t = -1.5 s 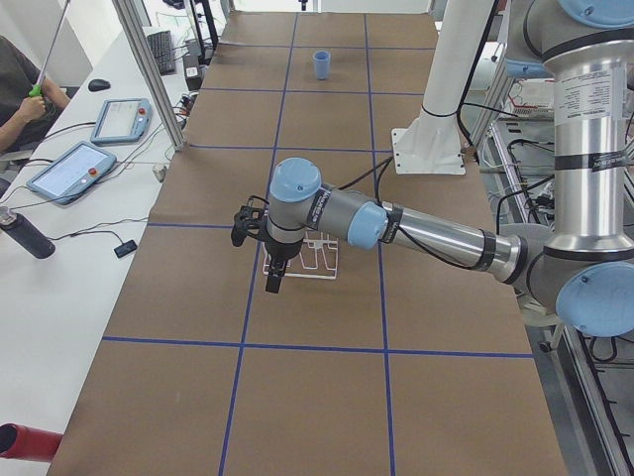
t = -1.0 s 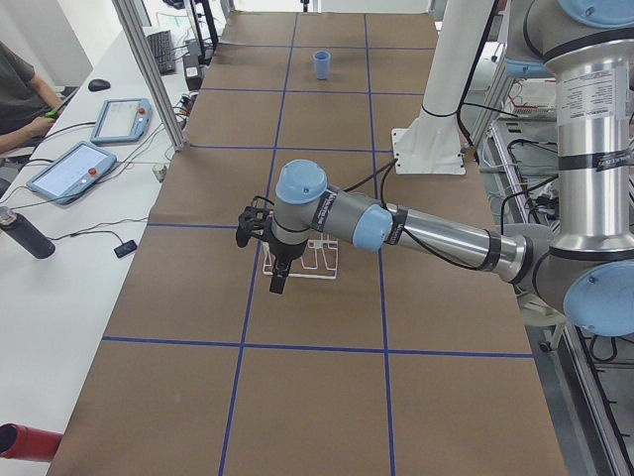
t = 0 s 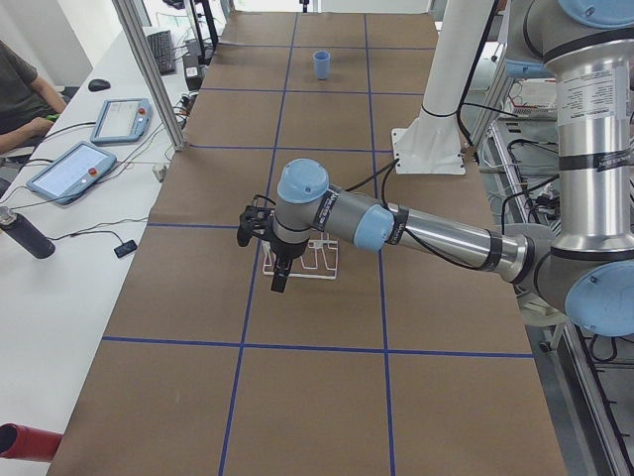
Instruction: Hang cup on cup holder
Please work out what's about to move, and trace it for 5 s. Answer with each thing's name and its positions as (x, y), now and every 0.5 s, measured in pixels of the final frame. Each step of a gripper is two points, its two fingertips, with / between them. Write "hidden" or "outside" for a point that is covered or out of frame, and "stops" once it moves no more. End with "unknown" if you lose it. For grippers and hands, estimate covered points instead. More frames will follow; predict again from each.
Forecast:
robot's left gripper: (277, 288)/(285, 256) (280, 282)/(287, 250) (280, 277)/(287, 245) (281, 278)/(288, 245) (282, 278)/(288, 246) (282, 278)/(288, 246) (282, 278)/(288, 246) (282, 279)/(288, 246) (283, 273)/(289, 241) (273, 230)/(280, 199) (276, 173)/(281, 144)
robot's right gripper: (304, 12)/(300, 3) (305, 13)/(301, 5) (306, 17)/(302, 10) (310, 32)/(304, 25) (314, 49)/(308, 42) (317, 55)/(310, 47) (318, 58)/(313, 52) (318, 56)/(317, 55) (318, 45)/(318, 45) stops

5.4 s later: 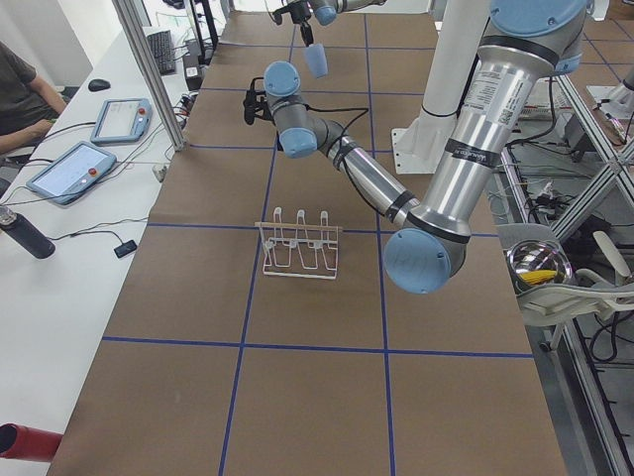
light blue cup: (316, 60) hidden hidden (313, 81) (316, 68) (318, 55) (323, 50) (324, 49) (325, 49) (323, 49) (297, 73)
robot's left gripper: (284, 146)/(287, 119) (297, 138)/(298, 112) (298, 137)/(299, 111) (300, 126)/(296, 99) (308, 102)/(302, 75) (318, 84)/(311, 58) (318, 79)/(311, 53) (323, 74)/(316, 49) (325, 70)/(319, 46) (325, 68)/(319, 48) (305, 84)/(302, 64)
robot's right gripper: (313, 54)/(313, 55) (313, 74)/(312, 74) (309, 87)/(309, 87) (314, 82)/(314, 83) (319, 72)/(320, 72) (322, 62)/(323, 63) (328, 56)/(328, 57) (328, 58)/(328, 59) (328, 58)/(329, 59) (318, 43)/(326, 57) (308, 31)/(312, 52)

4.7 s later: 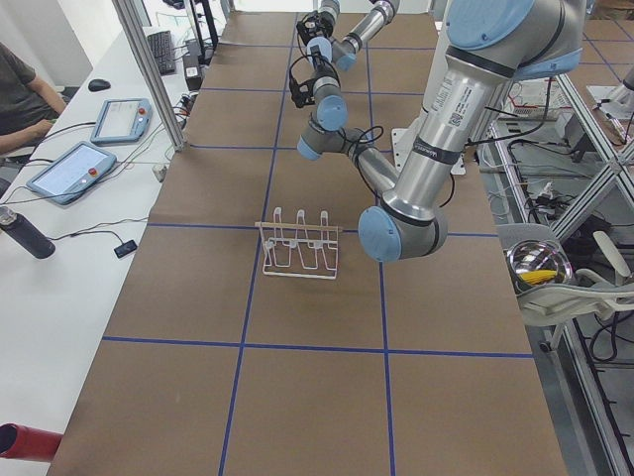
light blue cup: (319, 51) (284, 87) (248, 124) (241, 149) (242, 171) (247, 188) (260, 191) (273, 195) (275, 203) (275, 212) hidden
robot's left gripper: (321, 70)/(316, 50) (291, 98)/(289, 76) (249, 134)/(248, 111) (241, 160)/(242, 138) (228, 183)/(232, 164) (248, 189)/(251, 171) (262, 190)/(264, 172) (272, 196)/(273, 179) (271, 205)/(271, 189) (271, 214)/(272, 198) (271, 199)/(274, 177)
robot's right gripper: (312, 32)/(321, 54) (306, 36)/(306, 54) (289, 27)/(287, 36) (287, 20)/(283, 22) (281, 18)/(278, 15) (285, 20)/(283, 13) (288, 9)/outside stops

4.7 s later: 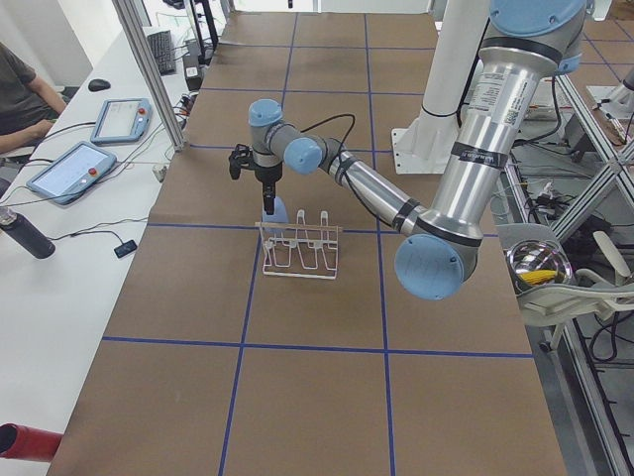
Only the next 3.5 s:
robot's left gripper: (271, 212)/(272, 195) (272, 200)/(276, 177) (268, 239)/(279, 215) (261, 280)/(275, 252) (259, 282)/(271, 253) (259, 282)/(270, 252) stops
robot's right gripper: (290, 7)/outside (290, 7)/outside (293, 8)/outside (295, 7)/outside (301, 6)/outside stops

